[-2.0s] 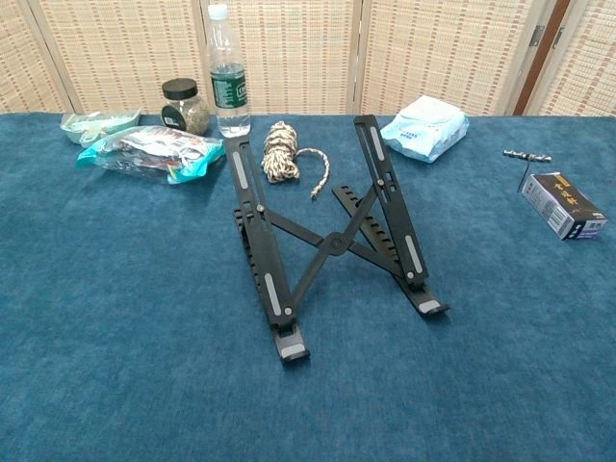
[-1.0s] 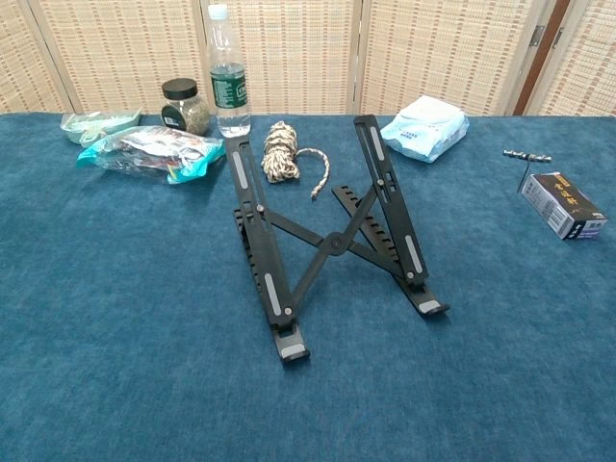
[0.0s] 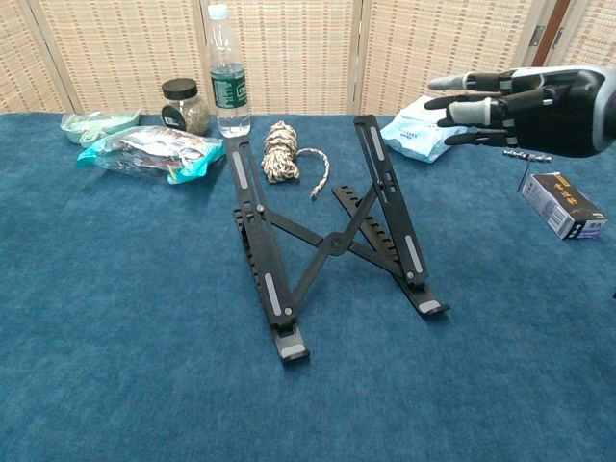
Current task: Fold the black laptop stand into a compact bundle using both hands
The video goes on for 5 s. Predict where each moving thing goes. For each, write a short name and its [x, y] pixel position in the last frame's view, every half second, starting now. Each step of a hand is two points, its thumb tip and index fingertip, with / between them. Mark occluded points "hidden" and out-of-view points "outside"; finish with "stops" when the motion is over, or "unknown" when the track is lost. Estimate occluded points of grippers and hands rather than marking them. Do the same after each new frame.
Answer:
black laptop stand: [329, 239] [329, 239] [330, 238] [340, 238] [353, 245] [360, 253] [360, 253] [361, 254] stops
right robot hand: [448, 113]/[428, 85] [385, 112]/[378, 93] [365, 113]/[361, 97] [406, 94]/[374, 72] [451, 103]/[391, 79] [466, 118]/[396, 88] [457, 152]/[391, 113] [456, 186]/[392, 144] [465, 209]/[402, 166] [480, 203]/[416, 161] [502, 162]/[434, 124]

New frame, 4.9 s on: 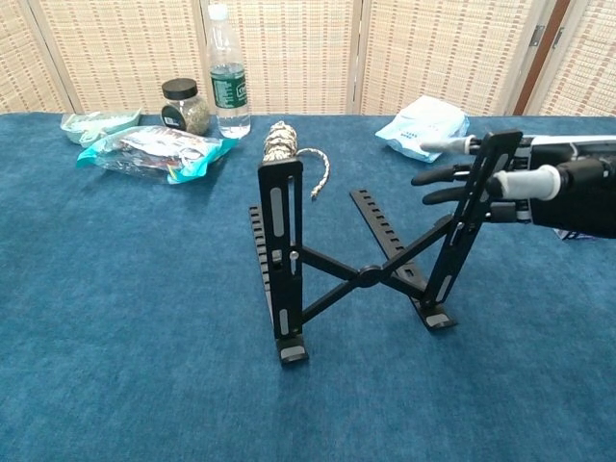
black laptop stand: [366, 255] [366, 255] [366, 255] [366, 255] [366, 256] [367, 257] [367, 258] [367, 258] [362, 253] [348, 255] [336, 268]
left robot hand: outside [18, 282]/[105, 212] [90, 304]/[171, 245] [162, 320]/[241, 265] [204, 334]/[282, 278] [222, 347]/[299, 289] [192, 314]/[265, 255] [110, 243]/[179, 179] [30, 201]/[101, 133] [16, 196]/[88, 130] [46, 199]/[112, 138]
right robot hand: [487, 186]/[422, 145] [543, 95]/[467, 63] [571, 73]/[491, 45] [586, 81]/[506, 53] [600, 87]/[517, 58] [609, 90]/[524, 59] [569, 121]/[516, 68] [517, 163]/[482, 88] [478, 164]/[435, 97] [443, 140]/[413, 56] [470, 145]/[427, 25]

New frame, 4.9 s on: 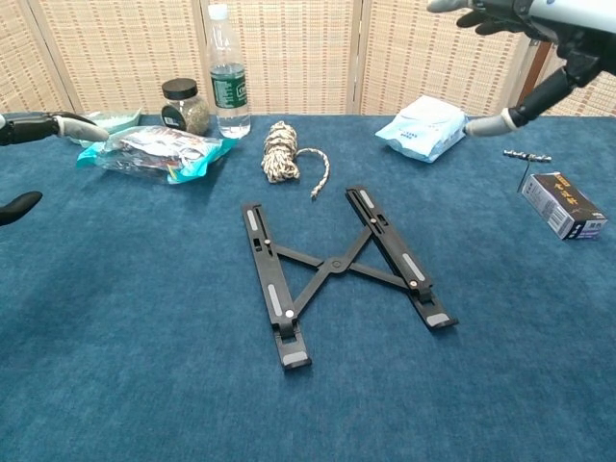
black laptop stand: [336, 268] [336, 268] [336, 268] [332, 267] [318, 265] [300, 262] [291, 260] [285, 259] [284, 255] stops
left robot hand: [40, 194]/[108, 136] [83, 229]/[142, 152] [115, 237]/[168, 165] [127, 242]/[175, 170] [147, 248]/[190, 177] [170, 252]/[209, 182] [187, 253]/[223, 185] [198, 253]/[232, 188] [215, 253]/[244, 191] [226, 256]/[255, 193] [240, 257]/[270, 194]
right robot hand: [465, 129]/[428, 7] [504, 250]/[420, 145] [478, 279]/[398, 189] [444, 285]/[371, 194] [413, 289]/[344, 196] [391, 289]/[323, 195] [380, 288]/[313, 194] [373, 287]/[307, 193] [369, 285]/[302, 190] [359, 283]/[293, 189] [341, 280]/[274, 185]

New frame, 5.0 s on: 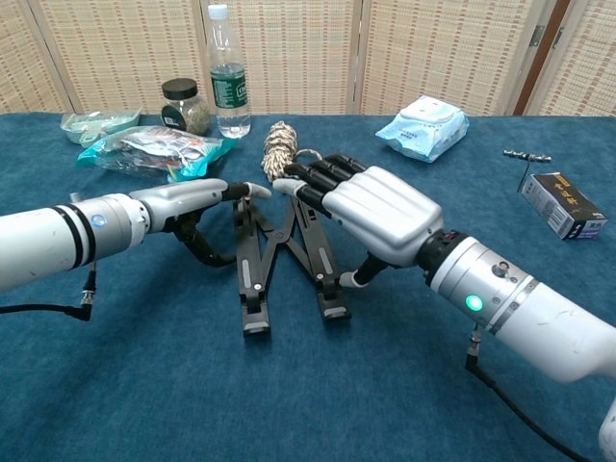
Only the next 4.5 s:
black laptop stand: [283, 252] [280, 251] [279, 254] [279, 254] [279, 254] [279, 254] [279, 254] [265, 250] [256, 249] [253, 251]
left robot hand: [240, 257]/[270, 194] [244, 259]/[273, 194] [167, 224]/[203, 153] [111, 214]/[145, 140] [92, 213]/[124, 139] [86, 214]/[117, 141] [86, 215]/[116, 142] [82, 215]/[112, 141] stops
right robot hand: [341, 280]/[274, 185] [330, 280]/[263, 184] [354, 269]/[269, 180] [359, 277]/[253, 228] [345, 288]/[235, 255] [336, 292]/[230, 265] [332, 293]/[226, 269] [305, 286]/[210, 264] [287, 285]/[211, 267] [284, 272]/[204, 244]

